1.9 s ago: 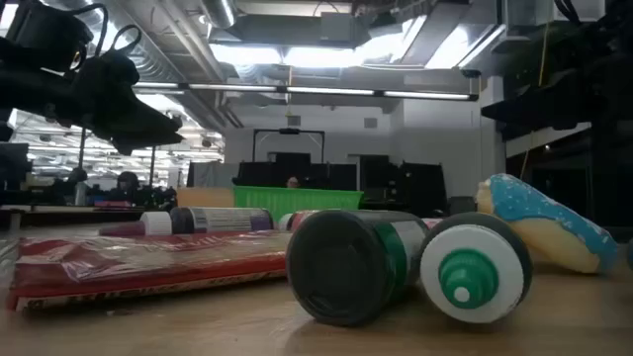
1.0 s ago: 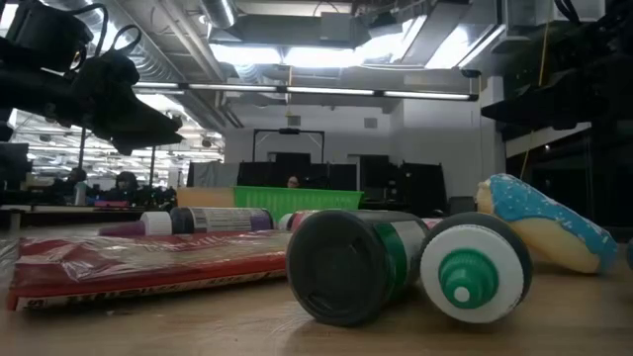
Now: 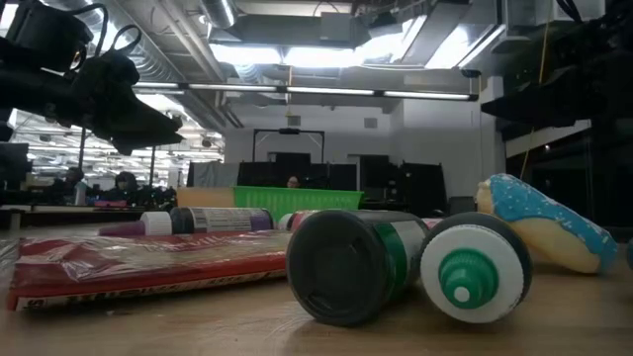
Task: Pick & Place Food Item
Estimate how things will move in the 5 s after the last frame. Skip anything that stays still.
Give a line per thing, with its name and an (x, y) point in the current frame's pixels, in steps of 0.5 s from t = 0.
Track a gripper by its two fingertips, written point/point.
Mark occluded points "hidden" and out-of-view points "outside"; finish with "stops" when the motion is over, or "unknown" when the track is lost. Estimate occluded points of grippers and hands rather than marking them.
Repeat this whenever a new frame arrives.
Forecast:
robot's left gripper: (183, 141)/(180, 131) (187, 130)/(187, 122) (184, 51)/(184, 37) (177, 50)/(180, 35) (168, 76)/(177, 64) (192, 106)/(194, 99) (233, 88)/(229, 83) (311, 101)/(298, 103) (326, 175)/(302, 188) (322, 209)/(294, 226) (330, 206)/(300, 223)
robot's right gripper: (494, 108)/(481, 113) (493, 52)/(481, 67) (483, 62)/(479, 77) (480, 67)/(479, 80) (480, 68)/(481, 80) (481, 46)/(478, 64) (433, 73)/(438, 83) (430, 69)/(435, 79) stops

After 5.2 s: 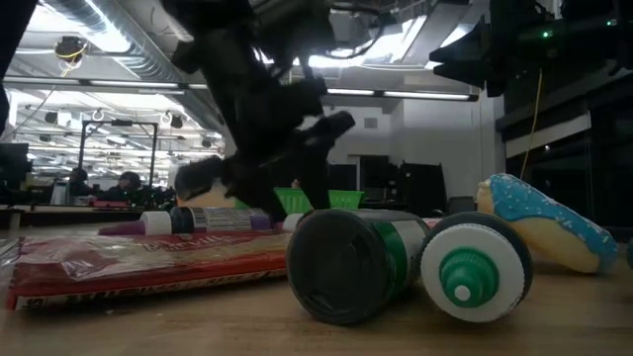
chocolate frosted donut: hidden hidden (383, 186) (377, 132) (340, 87) (321, 131) (303, 175) (292, 203) (292, 205) (293, 208) hidden
robot's left gripper: (328, 228)/(298, 245) (337, 234)/(320, 246) (377, 189)/(376, 189) (361, 145)/(360, 145) (324, 86)/(324, 86) (297, 161)/(296, 161) (294, 187)/(290, 188) (315, 150)/(310, 154) (311, 136)/(300, 136) (309, 189)/(309, 189) (299, 215)/(299, 215)

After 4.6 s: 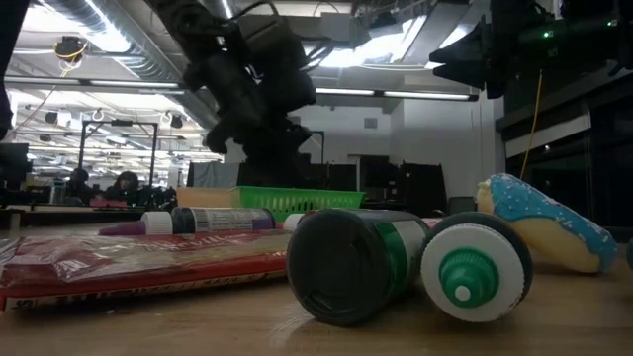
pink frosted donut: (417, 232) (417, 232) (417, 232) (417, 232) (417, 232) (417, 232) (417, 232) (420, 231) (407, 202) (383, 172) (358, 167)
blue frosted donut: (546, 224) (546, 224) (546, 224) (546, 224) (546, 224) (546, 224) (547, 224) (523, 222) (491, 229) (469, 237) (466, 237)
red popcorn packet: (150, 266) (150, 266) (150, 266) (150, 266) (150, 266) (150, 266) (143, 263) (136, 263) stops
robot's left gripper: (308, 195)/(308, 195) (302, 203)/(302, 203) (329, 91)/(329, 91) (376, 107)/(362, 110) (424, 169)/(400, 185) (432, 183)/(405, 202) (444, 224)/(413, 248) (428, 247)/(423, 252) (365, 220)/(363, 221) (358, 158)/(357, 158) (336, 148)/(336, 148)

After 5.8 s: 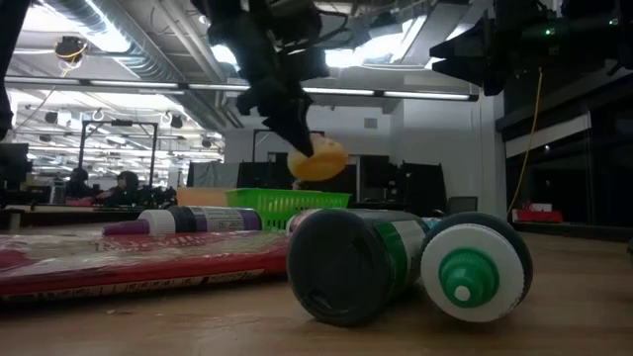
pink frosted donut: (318, 159) (303, 181) (295, 194) (295, 199) (296, 193) stops
blue frosted donut: (460, 237) (460, 237) (460, 237) (460, 237) (460, 237) (460, 237) (460, 237) (460, 237) (460, 237) (453, 228) (437, 203)
robot's left gripper: (311, 156)/(311, 156) (293, 185)/(293, 185) (287, 198)/(286, 198) (288, 199)/(283, 201) (297, 168)/(287, 172) (349, 98)/(332, 101) (397, 146)/(376, 156) (443, 175)/(417, 191) (446, 172)/(423, 185) (451, 216)/(421, 234) (442, 245)/(414, 263)
robot's right gripper: (430, 60)/(432, 73) (430, 60)/(432, 73) (430, 60)/(432, 73) (430, 62)/(432, 75) (430, 62)/(432, 76) (430, 63)/(432, 76) (430, 61)/(432, 75) (432, 72)/(436, 82) (475, 30)/(469, 46) (491, 9)/(481, 28) (493, 6)/(482, 27)

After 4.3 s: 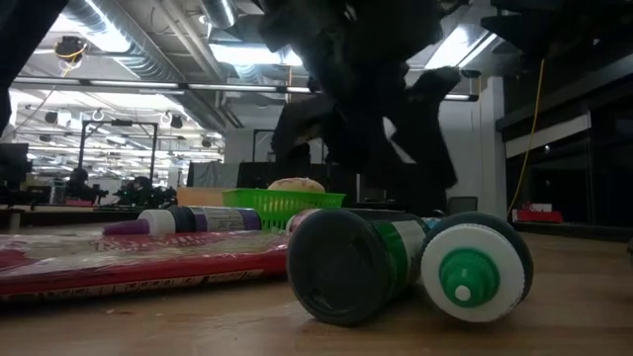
blue frosted donut: (460, 237) (443, 213) (427, 189) (410, 164) (373, 165) (336, 167) (299, 168) (298, 170) (299, 172) stops
robot's left gripper: (449, 190)/(419, 207) (450, 216)/(424, 234) (436, 251)/(421, 261) (396, 160)/(395, 160) (325, 111)/(325, 111) (302, 151)/(302, 151) (293, 169)/(292, 169) (289, 173)/(286, 173) (295, 158)/(284, 159) (301, 115)/(293, 115) (305, 87)/(292, 85)

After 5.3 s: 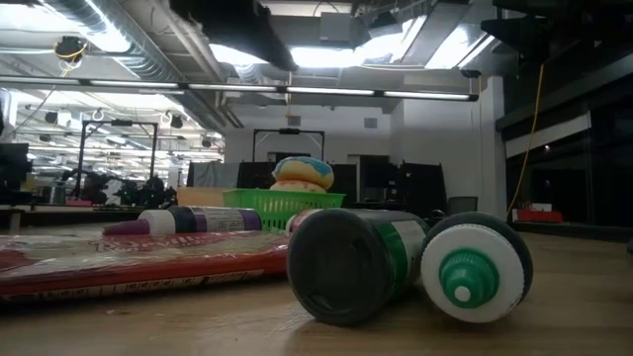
robot's left gripper: (298, 68)/(293, 66) (241, 44)/(233, 30) (163, 67)/(112, 42) (141, 105)/(105, 64) (155, 172)/(136, 123) (103, 222)/(89, 180) (57, 262)/(52, 218) (70, 270)/(72, 221) (71, 295)/(75, 242) (71, 299)/(70, 265) (75, 279)/(74, 277)

